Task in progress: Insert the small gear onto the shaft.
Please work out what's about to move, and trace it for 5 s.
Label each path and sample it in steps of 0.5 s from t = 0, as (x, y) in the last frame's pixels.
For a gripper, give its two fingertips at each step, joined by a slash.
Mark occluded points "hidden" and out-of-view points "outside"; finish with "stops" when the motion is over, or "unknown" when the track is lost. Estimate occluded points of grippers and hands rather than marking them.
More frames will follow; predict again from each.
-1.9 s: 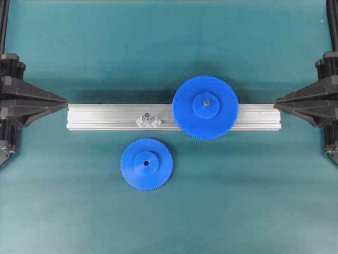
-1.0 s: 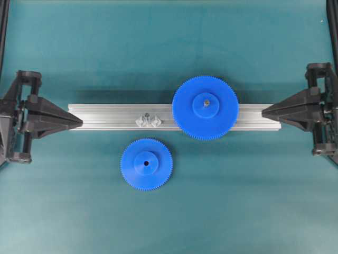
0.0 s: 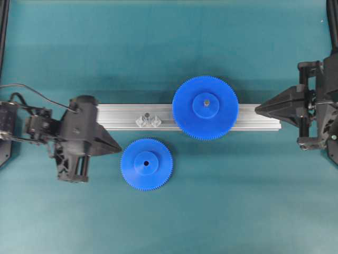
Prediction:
robot's left gripper: (120, 149)/(119, 151) (130, 153)/(130, 155) (140, 157)/(140, 159) (146, 160)/(146, 162) (150, 161)/(150, 163) (150, 161)/(150, 164) (152, 155)/(150, 171) (153, 146)/(151, 181) (152, 147)/(151, 181) (154, 147)/(152, 181) (150, 146)/(149, 179)

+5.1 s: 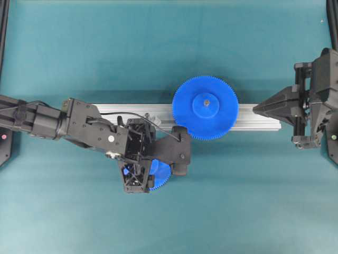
small blue gear: (146, 164) (146, 164) (145, 164) (145, 164) (145, 164) (146, 163) (149, 160) (150, 153) (150, 141) (148, 121) (150, 113)
robot's left gripper: (150, 146)/(149, 179) (148, 146)/(146, 179) (145, 144)/(144, 177) (146, 144)/(144, 177) (147, 149)/(146, 174) (150, 149)/(149, 175) (155, 146)/(153, 172) (156, 145)/(154, 172) (153, 125)/(152, 154) (151, 104)/(149, 133) (155, 96)/(153, 125)

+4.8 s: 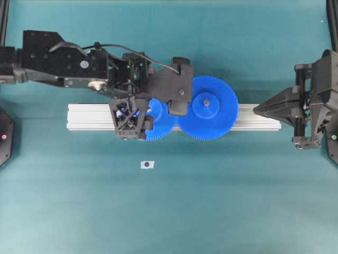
robot's left gripper: (155, 96)/(153, 125) (155, 97)/(153, 125) (156, 101)/(154, 128) (153, 104)/(151, 130) (152, 103)/(150, 129) (147, 102)/(145, 129) (147, 101)/(144, 128) (147, 99)/(145, 126) (150, 98)/(148, 125) stops

